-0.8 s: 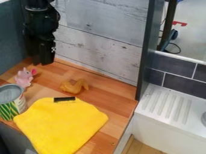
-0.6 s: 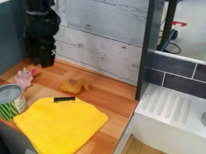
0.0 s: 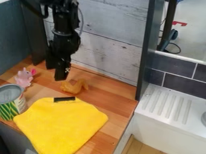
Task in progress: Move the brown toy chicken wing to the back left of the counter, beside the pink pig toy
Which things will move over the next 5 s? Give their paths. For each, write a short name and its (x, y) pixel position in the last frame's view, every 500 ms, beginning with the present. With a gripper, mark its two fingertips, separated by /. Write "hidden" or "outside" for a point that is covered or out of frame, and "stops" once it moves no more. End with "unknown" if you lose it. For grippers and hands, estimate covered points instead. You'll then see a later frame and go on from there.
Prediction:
brown toy chicken wing: (74, 86) (75, 86) (76, 86) (79, 82) (82, 81) (63, 65) (47, 58) (46, 66) (50, 71) (54, 70) (55, 70)
black robot gripper: (60, 80)/(51, 68) (63, 88)/(56, 77) (69, 92)/(61, 81) (70, 91)/(63, 83) (74, 91)/(68, 85) (58, 76)/(48, 72) (45, 68)/(33, 66) (44, 75)/(33, 73) (48, 80)/(37, 77) (53, 80)/(41, 77) (50, 72)/(39, 71)

